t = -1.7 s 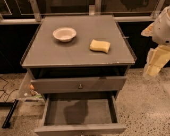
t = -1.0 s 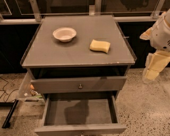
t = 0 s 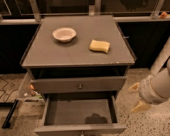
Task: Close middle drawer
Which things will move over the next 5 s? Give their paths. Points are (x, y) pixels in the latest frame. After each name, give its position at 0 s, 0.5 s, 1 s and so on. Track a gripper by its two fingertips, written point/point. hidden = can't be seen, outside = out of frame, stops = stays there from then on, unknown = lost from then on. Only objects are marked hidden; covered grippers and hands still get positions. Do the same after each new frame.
robot gripper: (128, 91)/(131, 111) (125, 102)/(126, 111) (122, 107)/(123, 112) (119, 111)/(120, 114) (115, 117)/(115, 119) (114, 120)/(114, 122) (114, 121)/(115, 123) (114, 123)/(114, 125) (112, 129)/(112, 131) (109, 131)/(108, 134) (105, 133)/(106, 135)

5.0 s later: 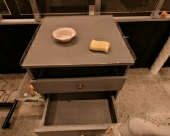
grey wooden drawer with knob: (80, 116) (80, 116) (80, 116) (80, 115) (80, 115) (80, 109) (80, 105) (80, 103) (80, 101) stops
robot gripper: (105, 133)/(106, 135) (104, 133)/(104, 135) (103, 133)/(103, 135) (103, 133)/(104, 135) (104, 131)/(105, 135) (104, 123)/(107, 135) (101, 118)/(102, 127) (97, 114)/(97, 117) (96, 112)/(96, 114) (96, 111)/(96, 115) (96, 111)/(96, 116)

